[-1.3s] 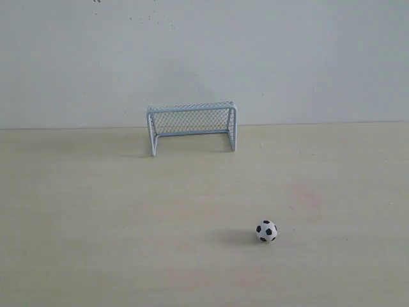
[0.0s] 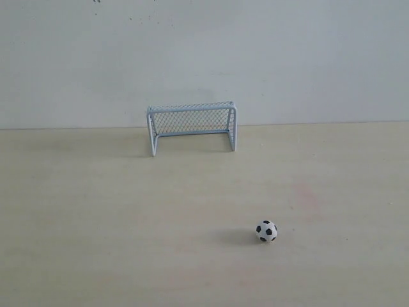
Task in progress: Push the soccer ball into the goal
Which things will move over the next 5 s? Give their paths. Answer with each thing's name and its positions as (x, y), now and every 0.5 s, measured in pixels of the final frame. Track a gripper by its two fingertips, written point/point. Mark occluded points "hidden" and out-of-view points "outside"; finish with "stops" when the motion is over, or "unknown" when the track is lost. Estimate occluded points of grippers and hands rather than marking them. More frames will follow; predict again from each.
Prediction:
black and white soccer ball: (267, 231) (267, 231) (267, 231) (267, 231) (267, 231) (267, 231) (267, 231) (267, 231) (267, 231) (265, 229) (221, 196)
robot's right gripper: outside outside outside outside (376, 240)/(376, 239) (309, 209)/(309, 209) (299, 221)/(299, 221) (281, 242)/(281, 242) (280, 248)/(280, 248) (285, 257)/(285, 257) (245, 139)/(245, 139)

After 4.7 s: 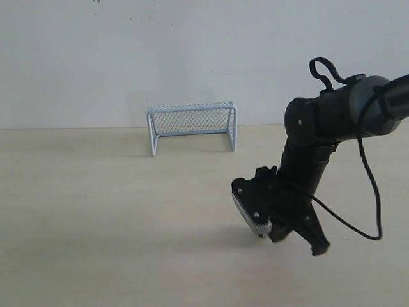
black and white soccer ball: (264, 228) (192, 175) (130, 170) (75, 196) hidden hidden hidden hidden hidden hidden hidden
robot's right gripper: (278, 246)/(278, 246) (250, 115)/(250, 115) (325, 173)/(325, 173) (354, 152)/(355, 152) (362, 138)/(362, 138) outside outside outside outside stops

